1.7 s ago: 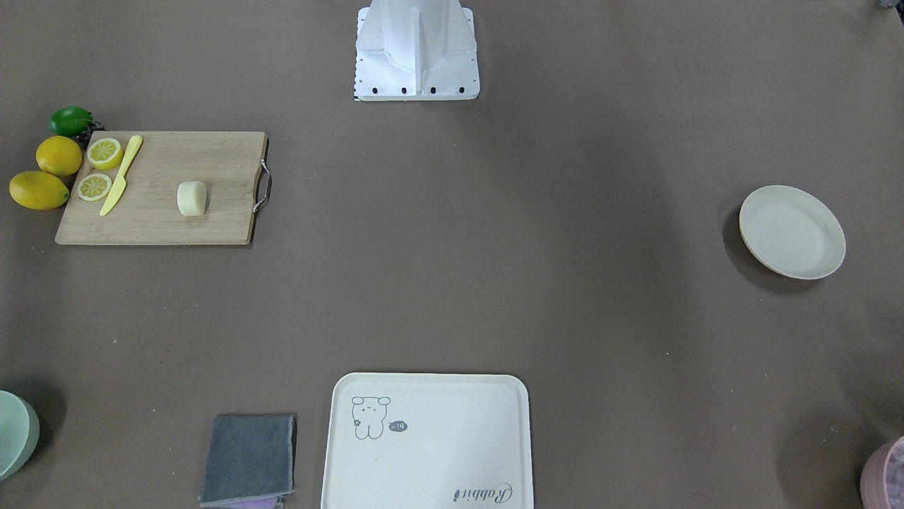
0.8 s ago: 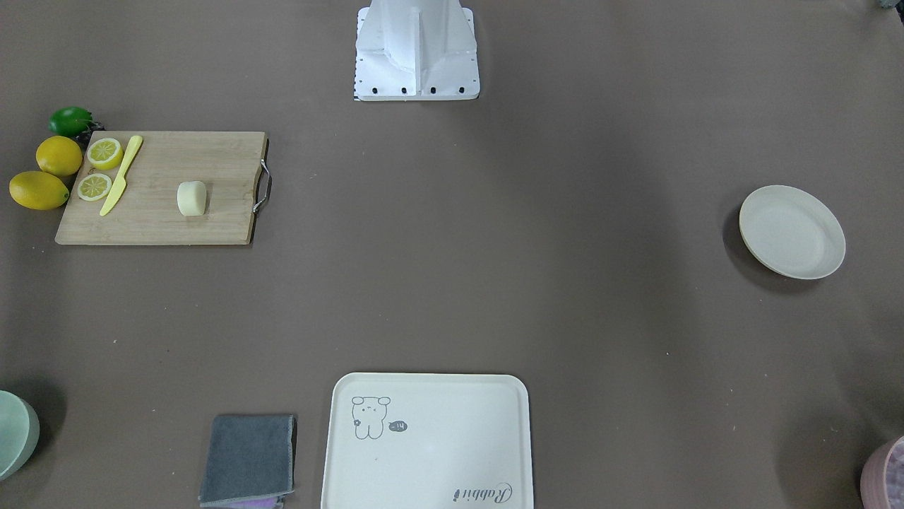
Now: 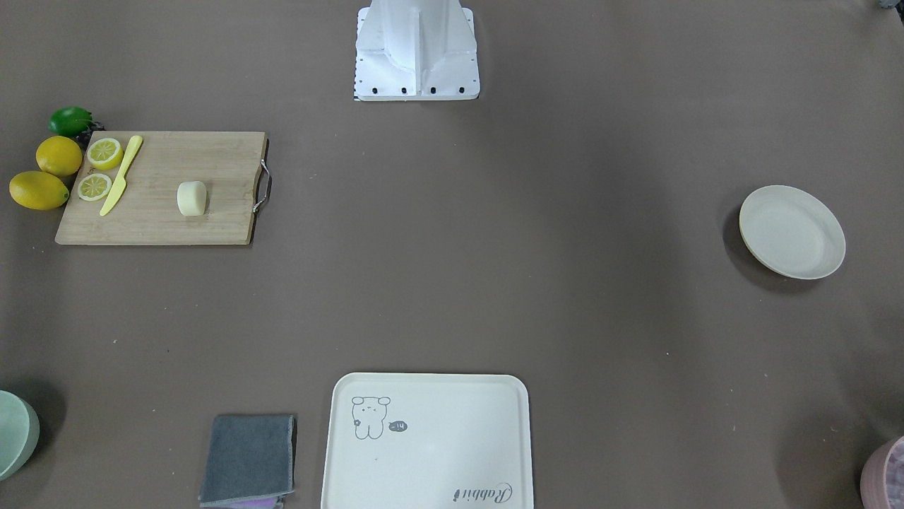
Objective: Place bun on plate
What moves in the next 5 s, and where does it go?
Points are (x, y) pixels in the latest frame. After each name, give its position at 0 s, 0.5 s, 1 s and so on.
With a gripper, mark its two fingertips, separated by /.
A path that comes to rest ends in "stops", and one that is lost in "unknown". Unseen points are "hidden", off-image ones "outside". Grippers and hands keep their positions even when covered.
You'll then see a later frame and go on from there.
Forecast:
round cream plate: (792, 232) (792, 232) (792, 232) (792, 232) (792, 232) (792, 232) (792, 232) (792, 232) (786, 232) (776, 235) (742, 255)
robot's left gripper: outside outside outside outside/(899, 257) outside/(876, 236) (886, 259)/(842, 234) (866, 260)/(828, 237) (856, 260)/(822, 239) (840, 257)/(822, 246) (831, 258)/(829, 257) (818, 277)/(816, 276)

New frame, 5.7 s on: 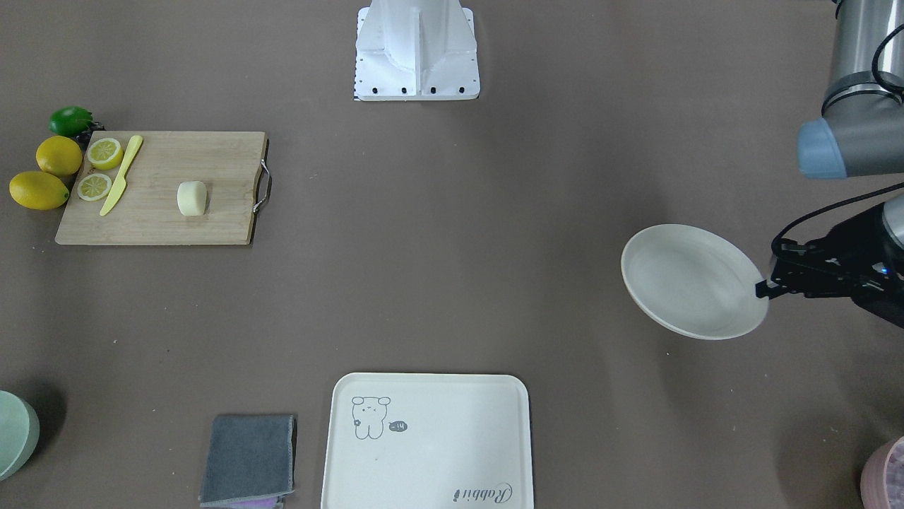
round cream plate: (695, 281) (638, 274) (569, 260) (500, 245) (430, 230) (421, 236) stops
robot's left gripper: (739, 290)/(737, 289) (619, 276)/(616, 275) (529, 263)/(527, 262) (486, 243)/(484, 243) (475, 233)/(473, 232) (495, 241)/(461, 227) (595, 267)/(543, 246) (730, 296)/(673, 270) (780, 301)/(723, 276) (787, 299)/(730, 275) (793, 301)/(735, 278)
robot's right gripper: outside outside outside outside outside outside outside (83, 266)/(19, 273) (166, 213)/(110, 219) (184, 193)/(132, 199) (194, 188)/(143, 192)

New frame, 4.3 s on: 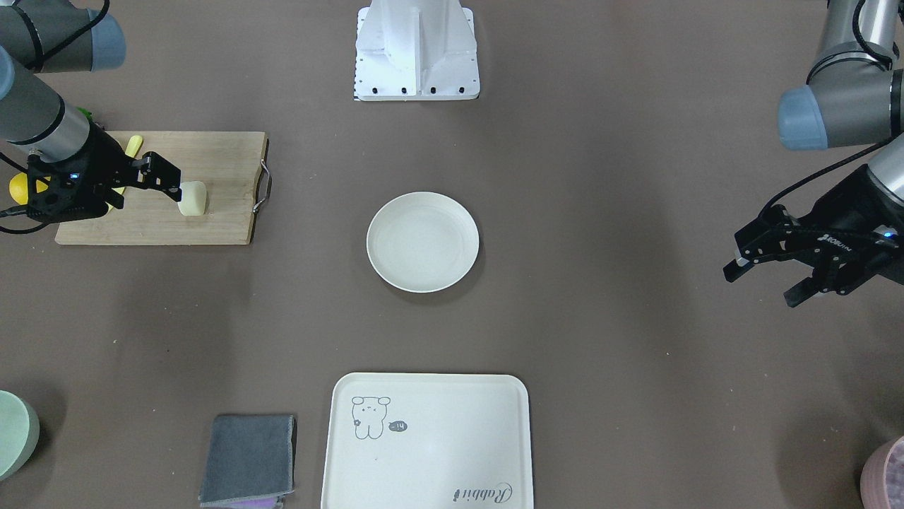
pale steamed bun: (192, 198) (192, 198) (192, 198) (192, 198) (192, 198) (194, 198) (203, 203) (222, 214) (240, 226) (284, 232) (339, 236)
robot's left gripper: (785, 301)/(728, 277) (789, 299)/(733, 275) (795, 301)/(736, 279) (794, 293)/(736, 270) (792, 293)/(734, 271) (787, 297)/(728, 275) (787, 299)/(729, 277) (787, 298)/(730, 277) (784, 299)/(726, 277) (767, 296)/(710, 274) (755, 297)/(699, 275)
robot's right gripper: (179, 198)/(126, 204) (188, 189)/(136, 195) (204, 187)/(153, 191) (207, 192)/(156, 197) (214, 195)/(164, 201) (211, 200)/(178, 205) (202, 203)/(195, 204) (205, 208)/(200, 209) (227, 228)/(224, 229) (284, 252)/(280, 253) (344, 254)/(340, 255)

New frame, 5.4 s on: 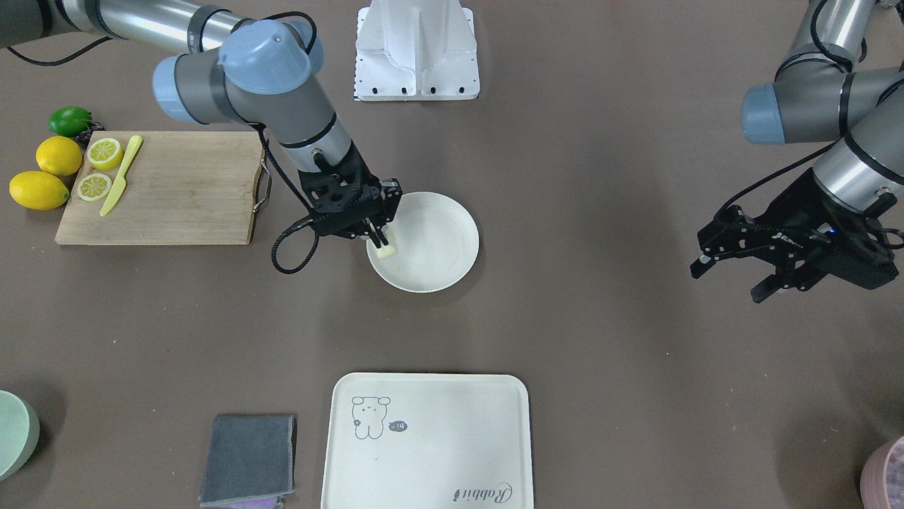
pale steamed bun: (383, 239) (412, 240) (430, 251) stops
robot's left gripper: (752, 297)/(695, 274) (753, 298)/(697, 275) (762, 300)/(705, 279) (767, 303)/(710, 283) (801, 309)/(740, 289) (892, 319)/(826, 303) outside outside outside outside outside
robot's right gripper: (389, 244)/(386, 246) (420, 248)/(417, 250) (434, 249)/(428, 252) (456, 231)/(420, 250) (436, 236)/(386, 263) (316, 287)/(258, 316) (201, 311)/(135, 342) (18, 325)/outside outside outside outside

